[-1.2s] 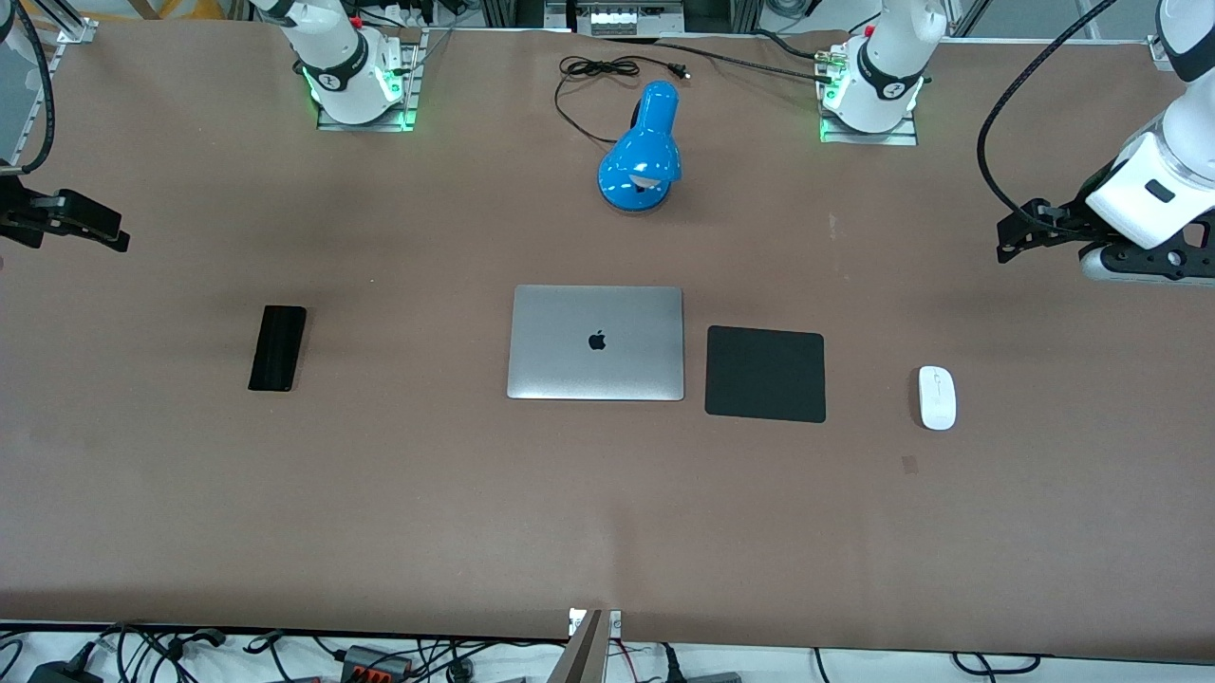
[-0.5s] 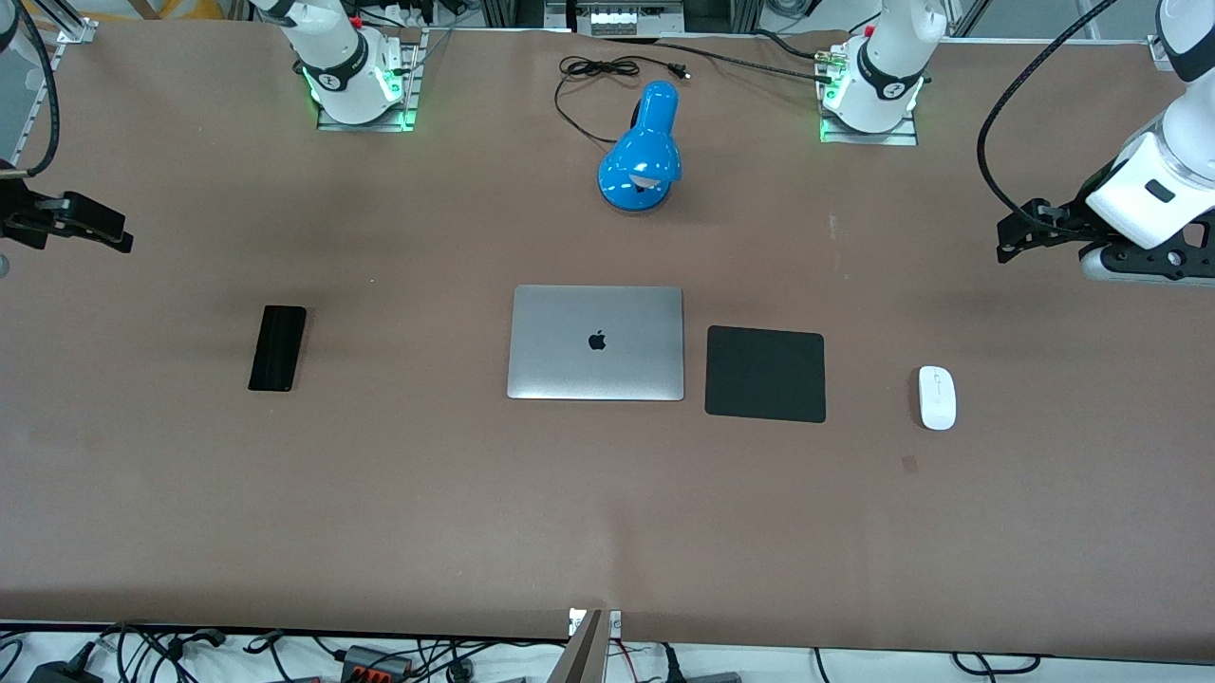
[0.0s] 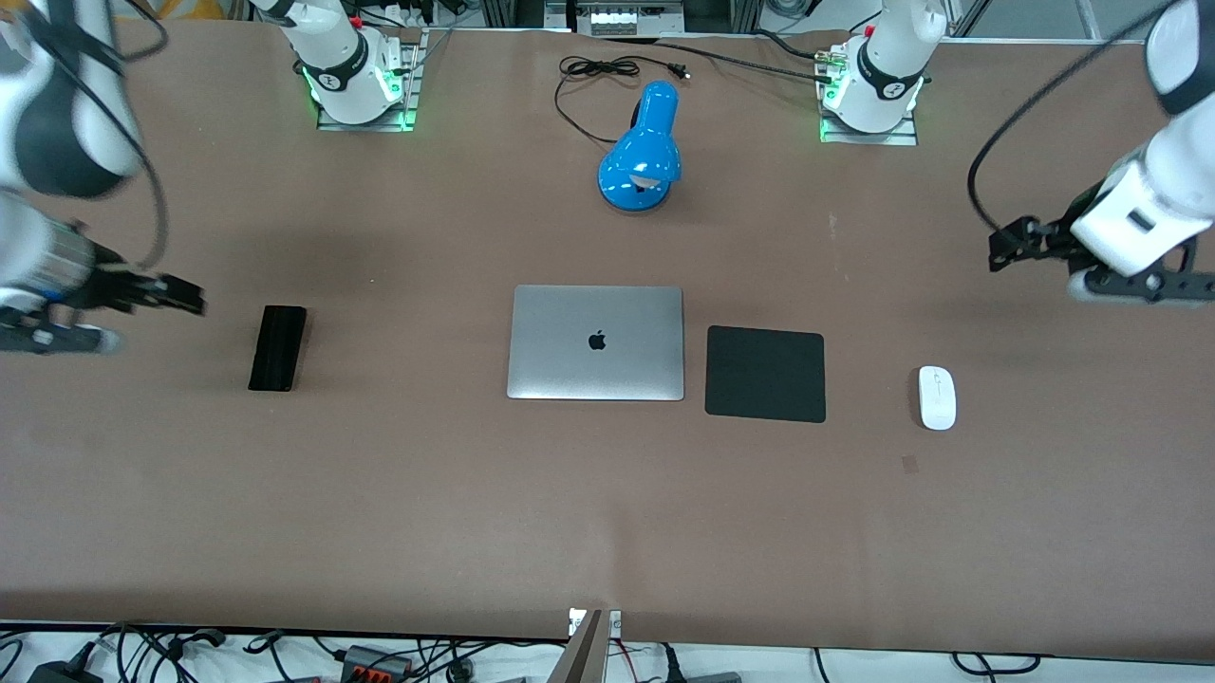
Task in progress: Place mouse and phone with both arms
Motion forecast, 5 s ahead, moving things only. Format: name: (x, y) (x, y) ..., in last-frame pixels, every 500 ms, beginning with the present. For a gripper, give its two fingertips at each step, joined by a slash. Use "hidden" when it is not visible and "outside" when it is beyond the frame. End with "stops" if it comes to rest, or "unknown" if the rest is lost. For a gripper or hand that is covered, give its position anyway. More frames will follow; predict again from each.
black phone: (277, 347) (277, 347) (277, 347) (277, 348) (277, 350) (298, 352) (381, 352) (433, 353) stops
white computer mouse: (936, 397) (936, 397) (936, 397) (937, 398) (941, 400) (928, 395) (851, 381) (788, 379) stops
robot's left gripper: (992, 267)/(1064, 270) (963, 353)/(1023, 354) (928, 405)/(983, 410) (909, 399)/(959, 405) (920, 401)/(953, 405) (935, 397)/(972, 402) (827, 386)/(863, 389) (768, 386)/(801, 388) (763, 384)/(795, 386) (762, 388)/(813, 391) (816, 365)/(880, 366)
robot's right gripper: (138, 309)/(202, 310) (235, 336)/(286, 334) (245, 345)/(294, 341) (256, 347)/(303, 343) (261, 349)/(300, 346) (265, 355)/(305, 351) (367, 347)/(407, 346) (421, 351)/(460, 350) (378, 363)/(428, 366) (139, 325)/(199, 339) (40, 247)/(113, 265)

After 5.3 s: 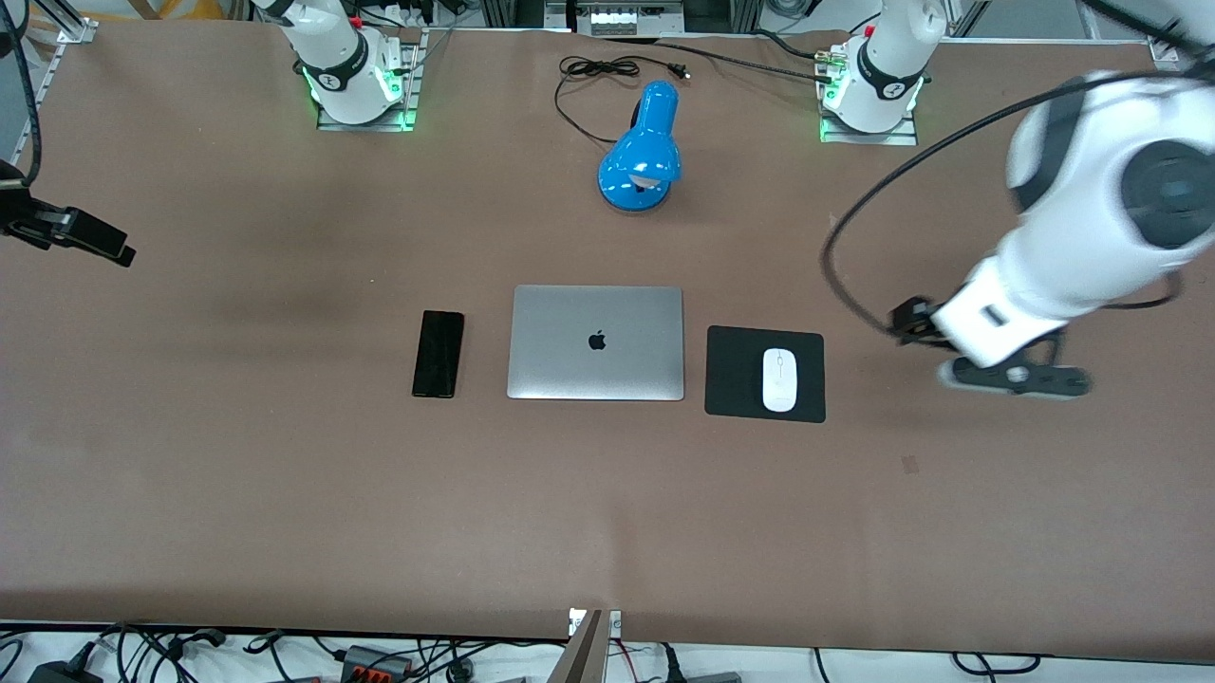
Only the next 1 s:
robot's left gripper: (902, 338)/(975, 345) (973, 275)/(1048, 283) (1003, 246)/(1080, 250)

